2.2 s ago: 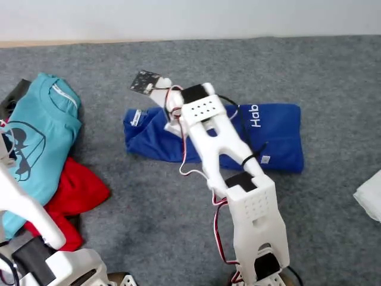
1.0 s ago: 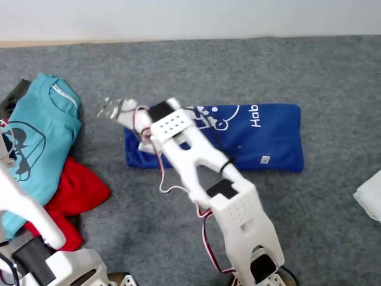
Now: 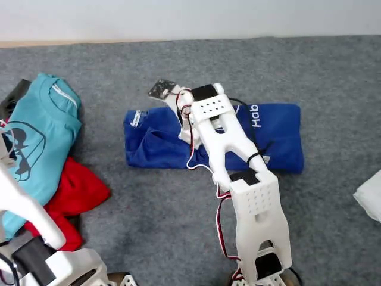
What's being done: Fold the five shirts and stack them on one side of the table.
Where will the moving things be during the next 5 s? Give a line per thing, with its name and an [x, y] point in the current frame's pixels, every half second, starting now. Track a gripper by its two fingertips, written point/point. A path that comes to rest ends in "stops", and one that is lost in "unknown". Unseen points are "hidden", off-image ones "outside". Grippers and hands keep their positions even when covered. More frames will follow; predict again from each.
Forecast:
blue printed shirt: [214, 137] [214, 137] [214, 137] [214, 137] [214, 137] [214, 137] [214, 137] [214, 137] [214, 137] [213, 137] [230, 139]
left gripper: [16, 166]/[13, 169] [16, 166]/[13, 169] [17, 166]/[14, 169] [18, 166]/[15, 169] [40, 166]/[35, 168] [52, 168]/[46, 169] [53, 170]/[47, 171] stops
right gripper: [196, 141]/[199, 143] [174, 134]/[177, 136] [181, 125]/[185, 126] [196, 117]/[199, 116] [245, 112]/[249, 111] [271, 124]/[282, 124] [279, 129]/[296, 131] [278, 131]/[297, 133] [274, 136]/[292, 137] [277, 135]/[284, 136] [298, 135]/[302, 136]

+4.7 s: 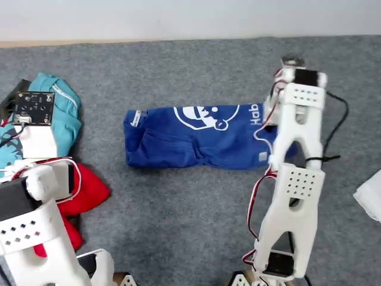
blue printed shirt: [213, 136] [241, 140] [242, 141] [216, 139] [208, 138] stops
right gripper: [279, 131]/[283, 132] [310, 138]/[314, 138] [295, 121]/[299, 122] [223, 123]/[227, 125] [194, 130]/[198, 132] [184, 132]/[188, 135] [201, 123]/[205, 126] [183, 122]/[191, 128] [180, 120]/[190, 128] [228, 120]/[232, 122] [229, 132]/[233, 134]

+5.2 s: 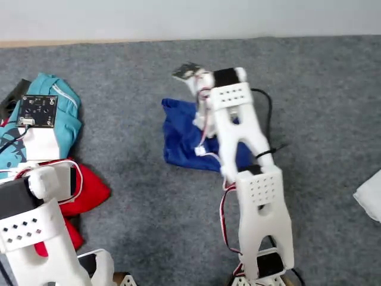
right gripper: [211, 136]/[215, 138] [190, 130]/[194, 132] [182, 151]/[185, 153] [175, 148]/[179, 150] [167, 153]/[171, 155] [163, 157]/[167, 158] [176, 150]/[179, 151] [188, 143]/[192, 144] [210, 147]/[220, 152] [208, 170]/[224, 175] [213, 157]/[227, 161]

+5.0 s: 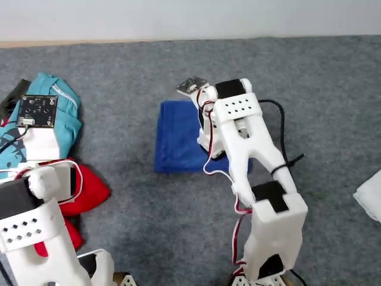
blue printed shirt: [202, 138] [202, 138] [202, 138] [202, 138] [202, 138] [202, 138] [203, 138] [235, 141] [281, 151] [298, 153] [298, 153]
right gripper: [213, 157]/[227, 161] [207, 170]/[221, 173] [219, 147]/[232, 150] [221, 154]/[240, 151] [215, 142]/[238, 149] [213, 147]/[238, 154] [220, 146]/[226, 147] [260, 138]/[265, 138] [312, 143]/[317, 143] [322, 142]/[328, 143] [302, 135]/[310, 139]

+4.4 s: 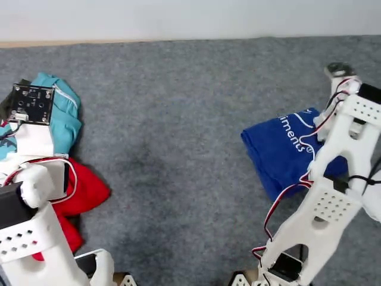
blue printed shirt: [298, 153] [298, 153] [298, 153] [298, 153] [298, 153] [298, 152] [298, 152] [301, 151] [336, 149] [370, 161] [378, 173]
right gripper: [326, 144]/[331, 144] [306, 136]/[314, 140] [286, 129]/[297, 136] [283, 130]/[297, 143] [292, 137]/[309, 157] [298, 141]/[314, 162] [300, 144]/[309, 154] [305, 143]/[310, 148] [341, 143]/[345, 147] outside outside

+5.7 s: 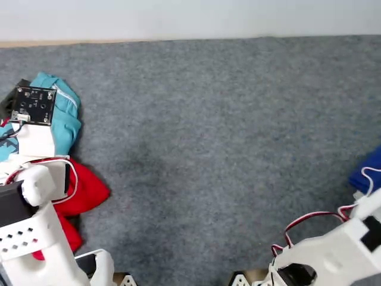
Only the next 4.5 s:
blue printed shirt: [378, 179] [380, 189] [380, 192] [380, 192] hidden [380, 192] stops

